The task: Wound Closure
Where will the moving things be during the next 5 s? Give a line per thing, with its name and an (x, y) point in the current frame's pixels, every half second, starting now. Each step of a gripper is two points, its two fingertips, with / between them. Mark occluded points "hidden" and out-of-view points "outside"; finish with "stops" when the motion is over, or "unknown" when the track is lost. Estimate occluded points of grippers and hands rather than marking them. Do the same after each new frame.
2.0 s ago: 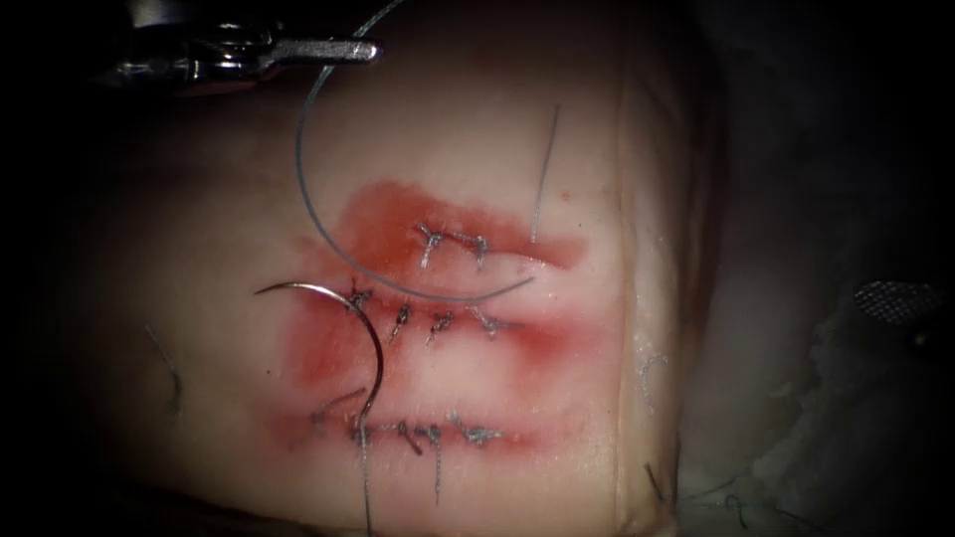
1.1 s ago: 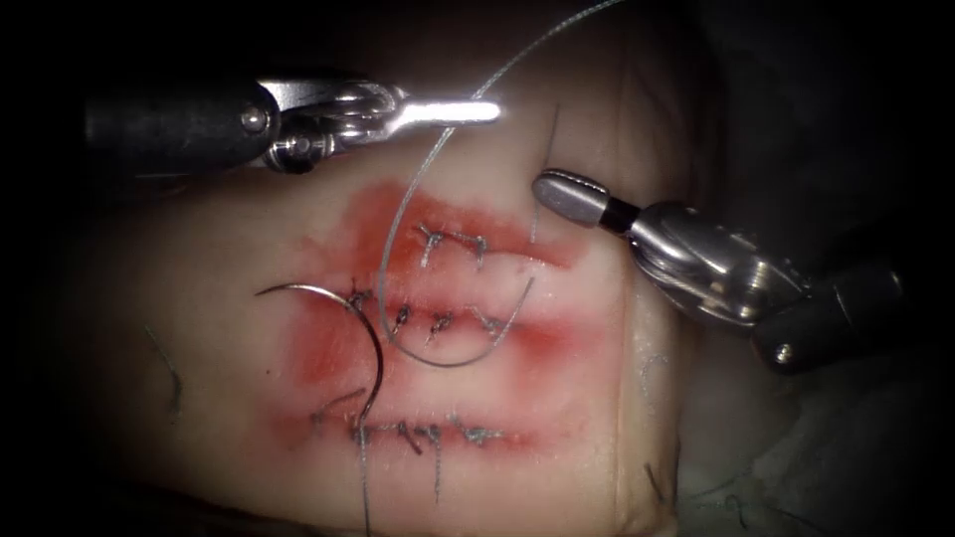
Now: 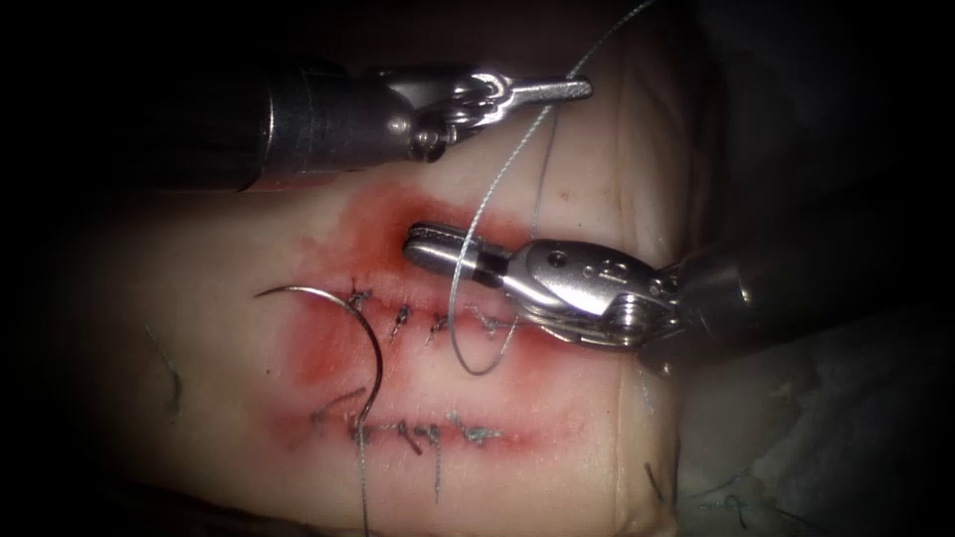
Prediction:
grey-green suture thread: (522, 201) (560, 168) (591, 142) (596, 150) (595, 179) (588, 163) (590, 166) (600, 171) (602, 167) (599, 163) (597, 162)
left gripper: (591, 85)/(591, 92) (539, 120)/(539, 127) (490, 153)/(490, 161) (474, 180)/(474, 190) (531, 227)/(531, 237) (530, 175)/(530, 185) (528, 169)/(528, 179) (520, 187)/(520, 197) (507, 191)/(507, 200) (493, 187)/(494, 196) (486, 188)/(488, 197)
right gripper: (409, 233)/(404, 245) (441, 191)/(423, 225) (481, 148)/(451, 193) (531, 112)/(500, 133) (507, 136)/(494, 149) (474, 202)/(466, 219) (450, 241)/(445, 258) (463, 207)/(458, 228) (487, 173)/(482, 192) (506, 162)/(498, 174) (524, 155)/(513, 160)

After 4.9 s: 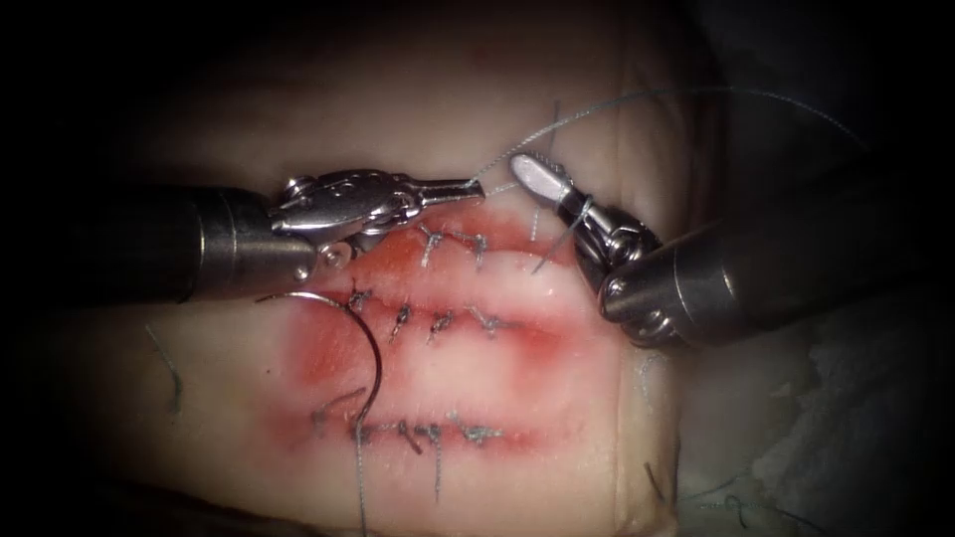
grey-green suture thread: (597, 160) (596, 170) (594, 180) (592, 183) (589, 188) (585, 167) (575, 141) (544, 163) (539, 183) (543, 188) (548, 191)
left gripper: (482, 185)/(483, 194) (504, 200)/(505, 209) (526, 216)/(526, 225) (535, 222)/(536, 231) (534, 228)/(536, 237) (519, 168)/(520, 177) (499, 71)/(500, 80) (521, 12)/(522, 20) outside outside outside
right gripper: (521, 154)/(512, 160) (538, 158)/(517, 163) (554, 162)/(522, 167) (564, 148)/(524, 154) (550, 143)/(515, 149) (538, 166)/(517, 173) (536, 213)/(530, 221) (533, 268)/(529, 277) (504, 301)/(499, 311) (496, 313)/(491, 322) (494, 319)/(489, 328)

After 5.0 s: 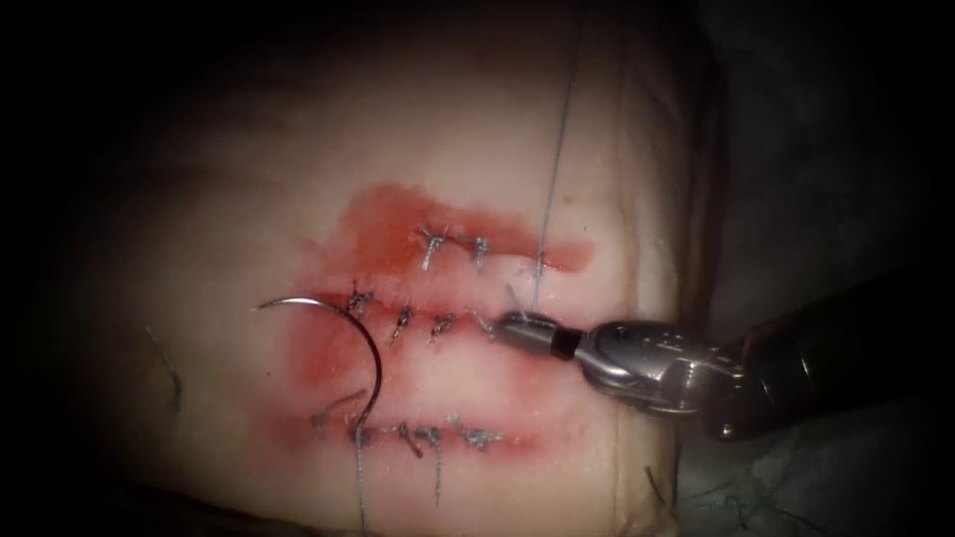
grey-green suture thread: (548, 191) (538, 198) (512, 209) (521, 203) (535, 199) (538, 186) (545, 193) (552, 206) (568, 231) (573, 241) (572, 250)
left gripper: outside outside outside outside (575, 76)/(575, 85) (460, 135)/(461, 142) (466, 140)/(467, 147) (509, 128)/(509, 136) (558, 165)/(558, 174) (566, 180)/(566, 189) (553, 195)/(553, 205)
right gripper: (494, 319)/(489, 328) (519, 314)/(511, 336) (559, 248)/(541, 303) (451, 172)/(430, 205) (462, 73)/(446, 90) (491, 45)/(477, 60) (497, 79)/(488, 102) (498, 124)/(495, 157) (477, 231)/(485, 272) (515, 303)/(541, 340) (523, 328)/(569, 366)

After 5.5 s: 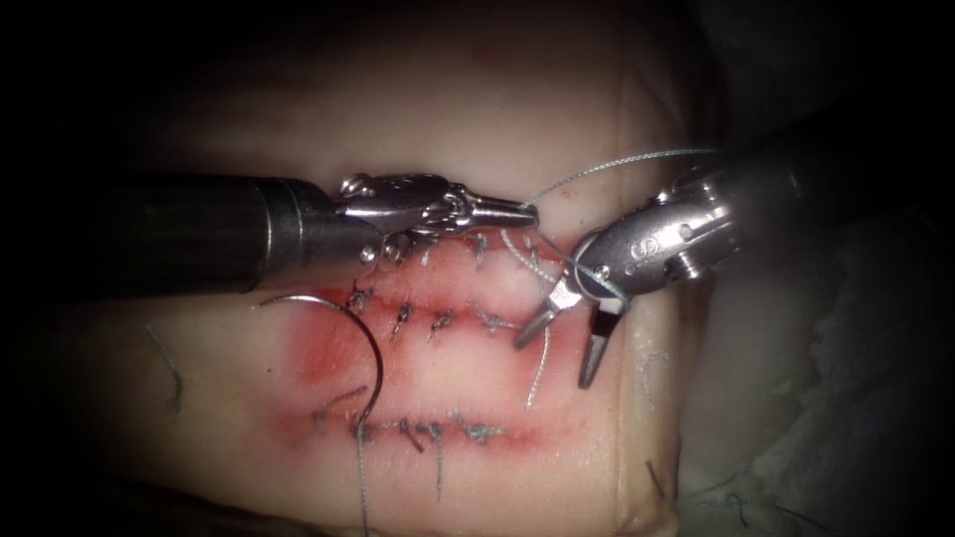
grey-green suture thread: (570, 261) (563, 263) (563, 265) (555, 267) (548, 268) (544, 277) (558, 322) (564, 328) (568, 324) (571, 321) (592, 226)
left gripper: (537, 212)/(537, 222) (527, 213)/(527, 222) (525, 218)/(525, 227) (507, 277)/(506, 287) (488, 337)/(487, 347) (473, 385)/(472, 395) outside outside outside outside (640, 240)/(639, 254)
right gripper: (518, 345)/(583, 386) (519, 357)/(560, 380) (537, 368)/(546, 374) (533, 303)/(539, 311) (530, 238)/(531, 248) (528, 180)/(526, 190) (532, 148)/(528, 157) (540, 134)/(532, 146) (549, 124)/(538, 141) (558, 115)/(543, 136) (587, 119)/(549, 160)

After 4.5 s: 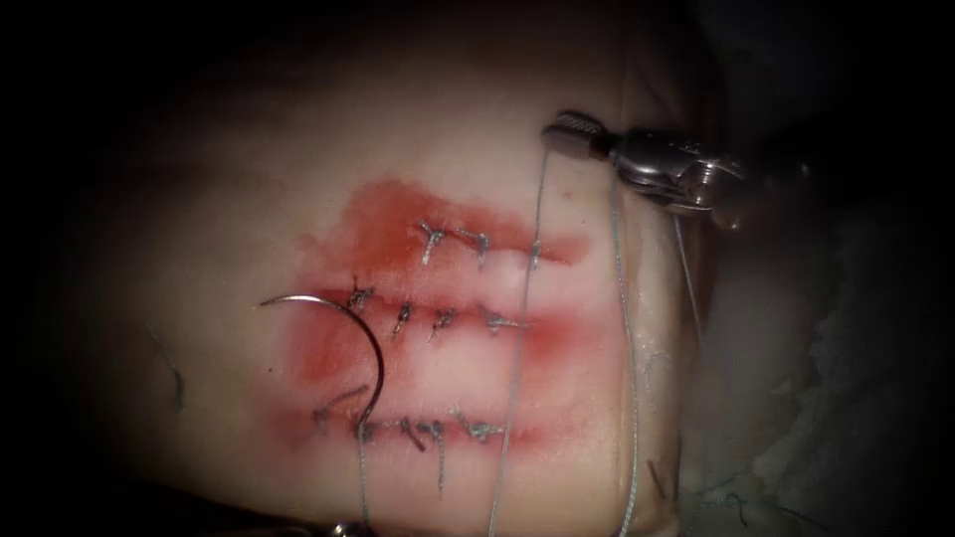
grey-green suture thread: (571, 321) (592, 226) (584, 169) (565, 184) (568, 185) stops
left gripper: outside (640, 240)/(639, 254) (636, 92)/(636, 102) (578, 94)/(578, 103) (548, 130)/(549, 139) (519, 166)/(520, 175) (506, 197)/(508, 206) (505, 207)/(508, 217) (496, 203)/(501, 210) (517, 208)/(521, 217) (518, 211)/(523, 220)
right gripper: (558, 115)/(543, 136) (587, 119)/(549, 160) (540, 152)/(522, 202) (483, 194)/(491, 259) (503, 173)/(501, 218) (524, 153)/(511, 178) (545, 149)/(517, 161) (561, 160)/(517, 171) (564, 155)/(515, 166) (558, 146)/(507, 152) (538, 162)/(502, 171)

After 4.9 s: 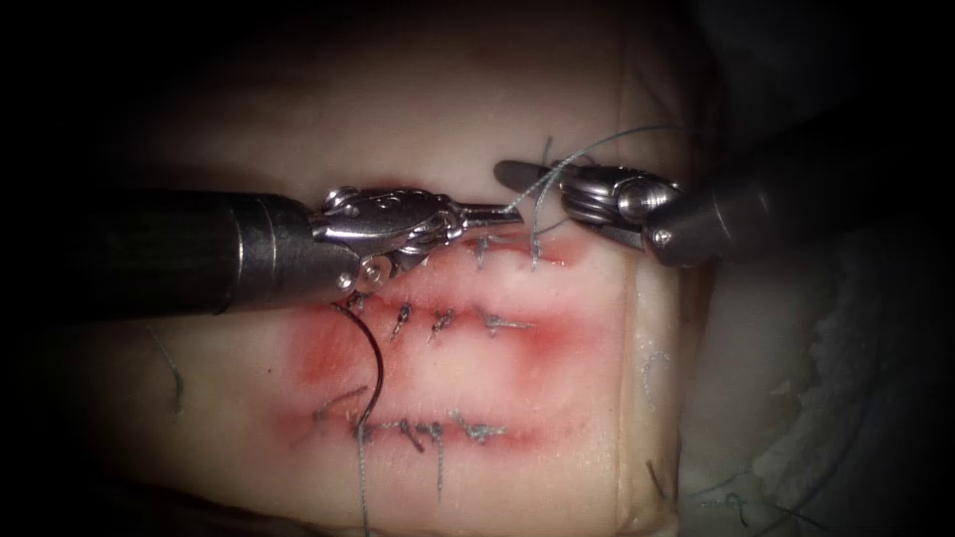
grey-green suture thread: (570, 191) (570, 192) (558, 191) (545, 190) (533, 189) (532, 185) (539, 195) (541, 202) (540, 204) (539, 206) (527, 206)
left gripper: (518, 210)/(522, 219) (519, 213)/(524, 224) (520, 162)/(523, 172) (520, 110)/(523, 119) (521, 58)/(522, 67) (551, 13)/(551, 20) outside outside outside (591, 13)/(591, 21) (600, 10)/(600, 18)
right gripper: (540, 161)/(495, 170) (531, 167)/(527, 175) (542, 187)/(538, 195) (553, 207)/(549, 215) (564, 227)/(560, 236) (529, 276)/(525, 287) (522, 294)/(520, 306) (517, 304)/(515, 314) (512, 309)/(511, 319) (508, 314)/(507, 323) (546, 272)/(536, 287)

